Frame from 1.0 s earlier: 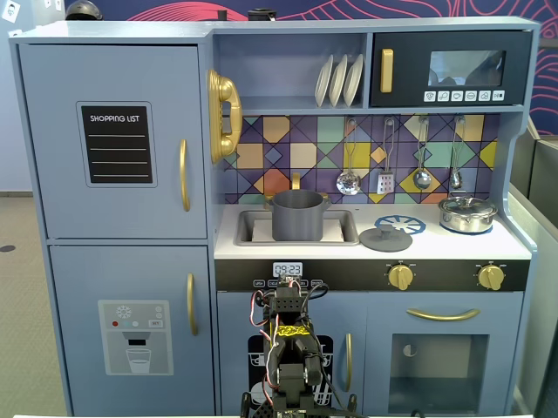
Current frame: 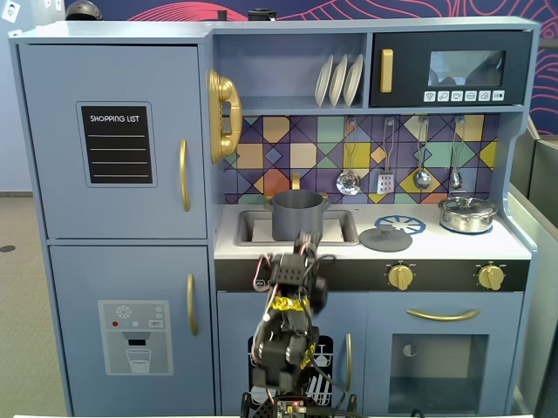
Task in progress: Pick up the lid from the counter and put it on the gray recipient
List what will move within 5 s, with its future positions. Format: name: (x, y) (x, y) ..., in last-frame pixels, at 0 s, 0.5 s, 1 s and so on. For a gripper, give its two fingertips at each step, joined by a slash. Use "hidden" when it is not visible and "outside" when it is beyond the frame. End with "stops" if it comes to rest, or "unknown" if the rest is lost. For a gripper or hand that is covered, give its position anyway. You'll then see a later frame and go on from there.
gray pot lid: (385, 239) (385, 239) (385, 239) (385, 239) (385, 239) (385, 239) (387, 236) (373, 208) (322, 188) (303, 190) (301, 194)
black robot gripper: (319, 286)/(310, 287) (368, 253)/(351, 257) (387, 235)/(368, 241) (393, 234)/(375, 238) (397, 233)/(381, 235) (394, 231)/(382, 233) (393, 228)/(383, 230) (378, 200)/(369, 203) (327, 179)/(319, 180) (306, 181)/(298, 182) (304, 185)/(296, 185)

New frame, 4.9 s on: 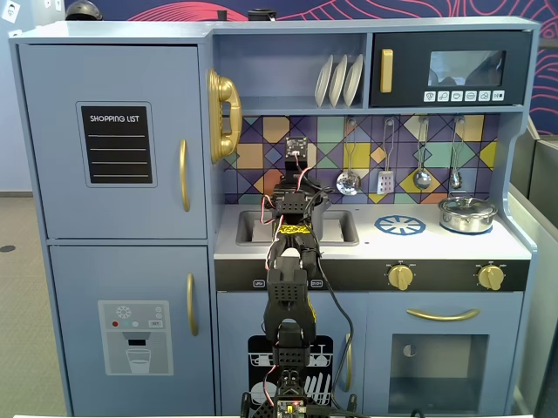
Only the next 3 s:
black robot gripper: (303, 185)/(296, 185) (304, 188)/(296, 188) (310, 188)/(293, 189) (304, 220)/(289, 221) (300, 253)/(288, 253) (297, 288)/(289, 288) (295, 308)/(290, 308)

